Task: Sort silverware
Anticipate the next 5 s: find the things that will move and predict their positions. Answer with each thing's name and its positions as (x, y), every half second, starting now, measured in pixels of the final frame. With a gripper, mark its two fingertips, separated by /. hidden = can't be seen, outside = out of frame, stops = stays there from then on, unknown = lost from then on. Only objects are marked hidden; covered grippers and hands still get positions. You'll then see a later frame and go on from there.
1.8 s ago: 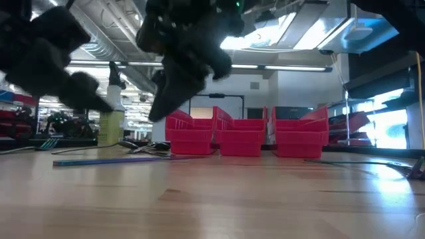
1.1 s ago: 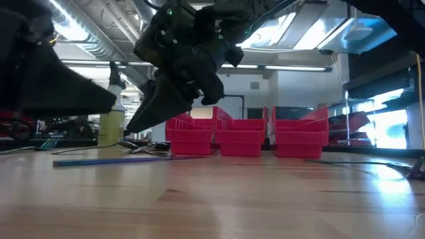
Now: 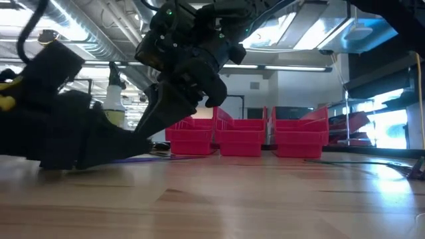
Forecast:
robot's left gripper: (134, 157)/(149, 163) (137, 138)/(151, 143) (112, 147)/(123, 150) (95, 149)/(102, 151) (104, 159)/(110, 164) (111, 167)/(119, 173) (109, 170)/(118, 176) (108, 170)/(116, 178) (108, 169)/(117, 176) (110, 170)/(114, 173) (110, 172)/(112, 174)

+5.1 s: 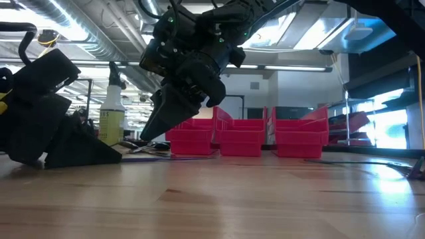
iridescent knife: (134, 160) (134, 160) (135, 160) (137, 156) (145, 140) (149, 129) (150, 132) (150, 132) (151, 131) stops
robot's left gripper: (110, 172)/(112, 174) (112, 169)/(115, 171) (114, 168)/(116, 169) (116, 154)/(117, 155) (122, 131)/(123, 132) (128, 124)/(129, 125) stops
robot's right gripper: (143, 126)/(141, 127) (134, 80)/(132, 84) (130, 22)/(126, 31) (143, 10)/(139, 20) (154, 55)/(151, 64) (138, 67)/(133, 91) (136, 90)/(131, 116) (137, 97)/(136, 131) (144, 109)/(143, 129) (144, 116)/(144, 121) (144, 116)/(144, 116)

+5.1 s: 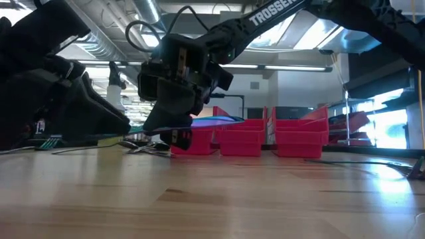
iridescent knife: (153, 129) (164, 129) (201, 93) (242, 45) (275, 58) (282, 69) (280, 76) (282, 87) (284, 96) (285, 103) (284, 115)
robot's left gripper: (129, 122)/(130, 127) (120, 94)/(120, 100) (118, 81)/(119, 86) (119, 85)/(122, 91) (129, 86)/(130, 100) (126, 91)/(132, 101) (128, 100)/(135, 109) (129, 103)/(137, 113) (129, 106)/(136, 115) (122, 124)/(126, 133) (120, 126)/(124, 136)
robot's right gripper: (144, 116)/(144, 116) (155, 119)/(155, 119) (196, 83)/(196, 83) (239, 37)/(239, 38) (274, 56)/(273, 56) (283, 68)/(282, 68) (283, 73)/(283, 73) (283, 84)/(282, 84) (288, 98)/(287, 98) (287, 97)/(287, 97) (289, 109)/(289, 109)

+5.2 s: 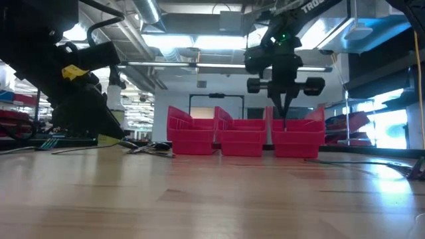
iridescent knife: (284, 121) (282, 126) (278, 126) (274, 126) hidden hidden hidden hidden hidden hidden hidden
robot's left gripper: (120, 126)/(124, 136) (120, 126)/(124, 136) (120, 126)/(124, 136) (120, 126)/(124, 136) (120, 126)/(124, 136) (120, 126)/(124, 136) (120, 126)/(124, 136) (120, 127)/(124, 136) (120, 127)/(124, 136) (120, 127)/(124, 136) (128, 126)/(134, 131)
robot's right gripper: (284, 114)/(284, 114) (283, 120)/(283, 120) (280, 120)/(279, 120) (274, 119)/(273, 119) (276, 118)/(276, 118) (282, 119)/(274, 118) (278, 94)/(272, 93) (249, 48)/(249, 48) (234, 10)/(232, 12) outside (280, 35)/(280, 36)

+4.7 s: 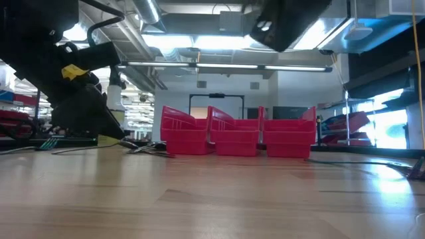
iridescent fork: (409, 169) (409, 169) (409, 169) (409, 169) (409, 169) (403, 161) (385, 126) (350, 61) (317, 1) hidden hidden
robot's left gripper: (120, 127)/(124, 136) (159, 108)/(166, 101) (216, 70)/(226, 51) (249, 78)/(257, 54) (255, 69)/(253, 52) (255, 72)/(255, 55) (256, 68)/(260, 49) (259, 60)/(267, 38) outside outside outside
robot's right gripper: (285, 29)/(284, 30) (304, 18)/(303, 25) outside/(415, 89) outside outside/(407, 155) (420, 164)/(418, 163) (395, 88)/(395, 88) outside outside outside outside

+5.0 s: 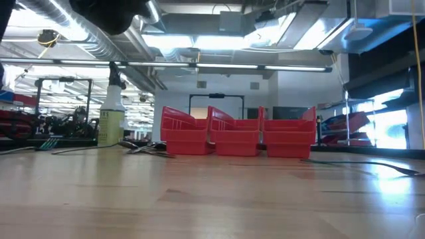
iridescent fork: hidden hidden hidden hidden hidden hidden hidden hidden hidden (232, 50) (208, 78)
robot's left gripper: outside outside outside outside outside outside outside outside outside (234, 60)/(234, 60) (213, 65)/(213, 65)
robot's right gripper: outside outside outside outside outside outside outside outside outside outside/(329, 2) (324, 18)/(334, 13)

